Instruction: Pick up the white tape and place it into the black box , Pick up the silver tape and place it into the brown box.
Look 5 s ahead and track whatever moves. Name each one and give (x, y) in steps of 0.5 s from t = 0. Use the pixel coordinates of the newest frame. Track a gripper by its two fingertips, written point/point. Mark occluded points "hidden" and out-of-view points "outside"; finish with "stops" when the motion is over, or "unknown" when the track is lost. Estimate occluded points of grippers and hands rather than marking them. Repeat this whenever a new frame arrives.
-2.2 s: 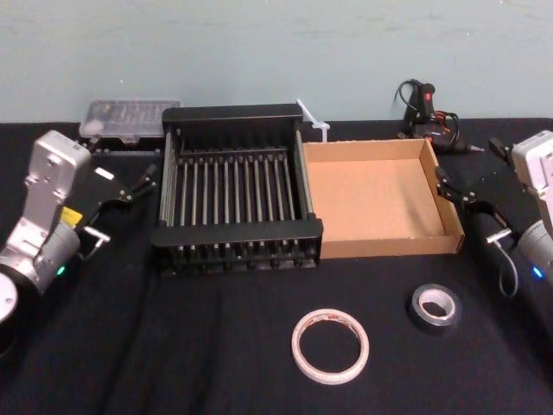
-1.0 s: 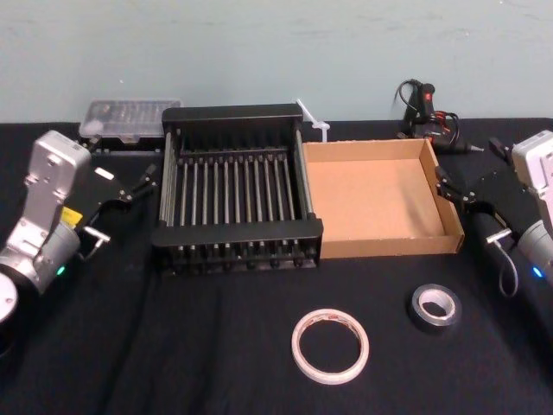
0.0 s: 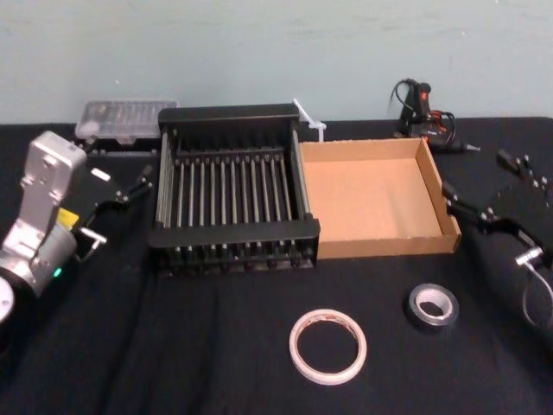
robot's right gripper: (451, 185)/(503, 158) (456, 243)/(505, 214) (451, 282)/(498, 252) (442, 293)/(487, 268) (433, 294)/(477, 271) (432, 298)/(475, 276) (431, 302)/(474, 281) (432, 302)/(475, 281) (433, 301)/(473, 282) (442, 297)/(463, 287) (450, 295)/(459, 290)

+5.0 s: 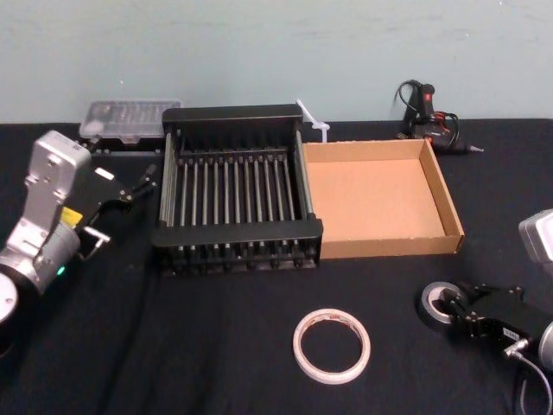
silver tape roll: (443, 306) (439, 303) (440, 262) (434, 224) (420, 200) (408, 200) (403, 211) stops
robot's right gripper: (450, 295)/(459, 290) (448, 291)/(457, 287) (450, 253)/(460, 249) (447, 213)/(457, 209) (431, 189)/(440, 186) (424, 184)/(433, 181) (421, 185)/(436, 180) (410, 188)/(446, 177) (406, 189)/(451, 175) (403, 213)/(447, 196) (380, 264)/(420, 238)

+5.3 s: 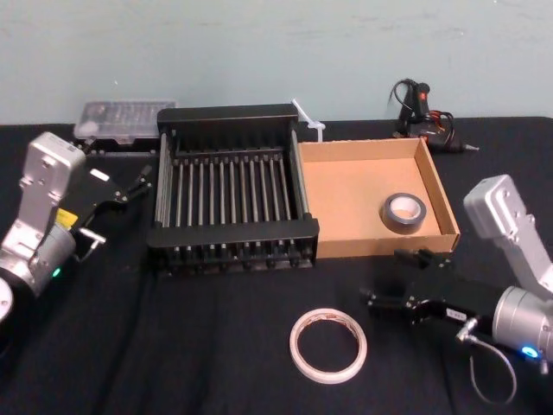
robot's right gripper: (365, 291)/(401, 259) (348, 318)/(381, 280) (339, 326)/(370, 287) (332, 331)/(363, 292) (330, 334)/(359, 295) (329, 337)/(358, 298) stops

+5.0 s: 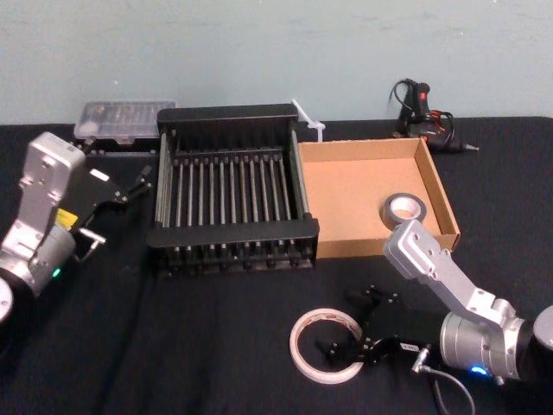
white tape roll: (329, 347) (329, 347) (329, 347) (325, 350) (328, 352) (336, 340) (375, 296) (398, 246) (375, 213) (338, 188) (304, 179)
robot's right gripper: (327, 339)/(356, 299) (328, 337)/(354, 301) (335, 328)/(348, 310) (343, 321)/(346, 317) (343, 321)/(346, 317) (352, 308)/(356, 303) (392, 268)/(396, 264) (417, 221)/(422, 218) (395, 189)/(400, 186) (357, 163)/(361, 159) (317, 154)/(321, 151)

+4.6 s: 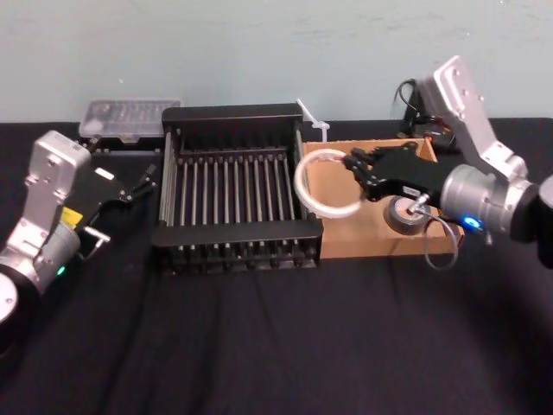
white tape roll: (330, 183) (297, 177) (274, 170) (268, 165) (266, 182) (264, 208) stops
robot's right gripper: (348, 159)/(353, 156) (310, 153)/(314, 150) (290, 145)/(294, 142) (286, 140)/(290, 137) (282, 143)/(292, 134) (272, 150)/(299, 128) (277, 145)/(315, 117) (327, 143)/(371, 115) (369, 190)/(416, 165) (379, 189)/(427, 166) (377, 191)/(425, 167)

